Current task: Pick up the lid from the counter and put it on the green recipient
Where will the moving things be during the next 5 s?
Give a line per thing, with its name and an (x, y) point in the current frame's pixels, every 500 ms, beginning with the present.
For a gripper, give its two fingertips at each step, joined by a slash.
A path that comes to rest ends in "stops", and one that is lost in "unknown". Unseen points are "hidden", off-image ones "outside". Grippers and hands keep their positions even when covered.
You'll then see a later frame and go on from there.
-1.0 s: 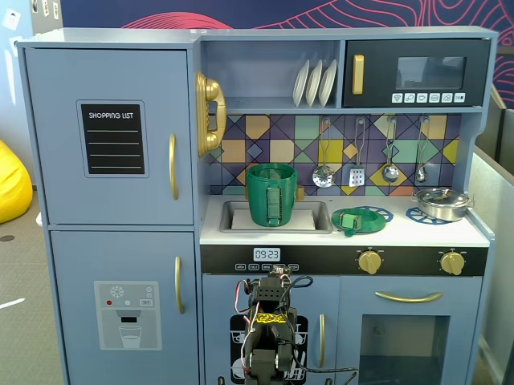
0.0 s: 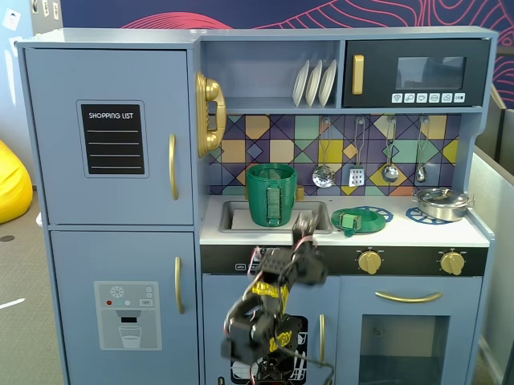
green round lid: (358, 221) (358, 221) (358, 221) (360, 221) (349, 188) (310, 150) (284, 157) (271, 163) (271, 169) stops
black robot gripper: (303, 248)/(314, 249) (328, 213)/(347, 213) (339, 220)/(358, 221) (346, 221)/(357, 223) (336, 191)/(346, 192) (303, 152)/(314, 153) (279, 157)/(290, 157) (267, 161)/(281, 161) (265, 166)/(284, 166) (267, 218)/(279, 218) (268, 278)/(274, 278)

